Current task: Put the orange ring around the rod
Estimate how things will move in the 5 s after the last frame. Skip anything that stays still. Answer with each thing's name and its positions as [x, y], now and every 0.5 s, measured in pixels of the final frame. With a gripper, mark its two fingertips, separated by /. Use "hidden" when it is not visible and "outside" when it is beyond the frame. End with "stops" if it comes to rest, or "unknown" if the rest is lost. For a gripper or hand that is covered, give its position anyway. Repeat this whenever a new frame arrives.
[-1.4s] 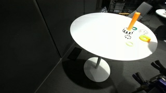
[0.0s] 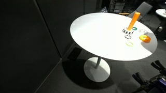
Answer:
orange ring: [145, 38] [145, 38] [145, 38] [145, 38] [145, 38] [145, 38] [145, 38] [147, 35] [150, 29] [151, 23] [148, 17]
black robot gripper: [154, 34]/[161, 37] [153, 33]/[161, 36] [152, 32]/[160, 35] [151, 35]/[159, 38] [148, 37]/[156, 39] [146, 37]/[153, 39] [146, 37]/[151, 38] [149, 34]/[151, 35] [151, 29]/[154, 30] [152, 22]/[155, 23] [150, 16]/[153, 17]

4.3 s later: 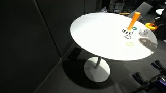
orange ring: [151, 26] [150, 19] [147, 14] [145, 12] [143, 10] [141, 11] [140, 11] [139, 12] [138, 13] [137, 13] [136, 13]
black robot gripper: [153, 26]/[155, 27] [152, 18]/[154, 19] [149, 13]/[151, 14] [147, 11]/[149, 12] [145, 9]/[147, 11] [143, 10]/[146, 11] [142, 10]/[144, 11] [141, 11]/[143, 13] [140, 11]/[144, 13] [138, 10]/[145, 14] [136, 9]/[147, 14]

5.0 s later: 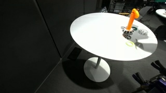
black robot gripper: [136, 9]/[147, 14] [138, 7]/[148, 12] [139, 5]/[149, 10] [139, 2]/[149, 7] [136, 3]/[146, 7] [135, 3]/[144, 7] [133, 4]/[143, 8] [132, 5]/[141, 9] [130, 5]/[139, 9] [130, 6]/[138, 10] [129, 6]/[138, 10]

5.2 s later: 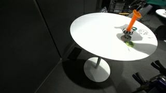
orange ring: [137, 14] [137, 14] [136, 13] [136, 13] [137, 13] [137, 13] [137, 13] [136, 13] [136, 16] [129, 28] [129, 28]
black robot gripper: [129, 6]/[137, 10] [128, 6]/[136, 10] [127, 6]/[136, 10] [127, 6]/[136, 10] [128, 4]/[138, 8] [131, 4]/[140, 8] [132, 5]/[141, 9] [131, 7]/[140, 11] [132, 8]/[140, 12] [132, 8]/[140, 13] [133, 10]/[141, 15]

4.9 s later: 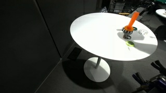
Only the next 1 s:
black robot gripper: [132, 9]/[141, 14] [138, 12]/[146, 17] [149, 8]/[156, 12]

